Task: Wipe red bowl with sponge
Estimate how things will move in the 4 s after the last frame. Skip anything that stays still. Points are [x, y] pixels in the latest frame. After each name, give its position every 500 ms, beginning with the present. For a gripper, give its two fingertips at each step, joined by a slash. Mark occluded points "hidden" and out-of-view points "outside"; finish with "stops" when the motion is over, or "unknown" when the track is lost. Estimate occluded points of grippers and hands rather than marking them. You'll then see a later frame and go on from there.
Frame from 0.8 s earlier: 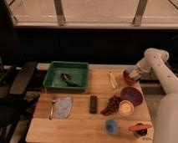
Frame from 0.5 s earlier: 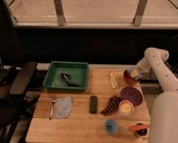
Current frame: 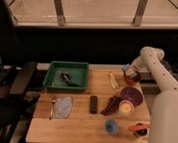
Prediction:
blue sponge: [129, 71] [131, 72] [133, 73] [130, 71] [131, 74] [135, 74] [133, 73] stops
robot's right gripper: [128, 72]/[129, 71] [128, 74]/[128, 73] [132, 73]/[132, 73] [128, 71]/[129, 71] [129, 75]/[130, 74] [135, 75]/[136, 74] [131, 73]/[132, 73] [130, 78]/[130, 77] [132, 76]/[133, 76]

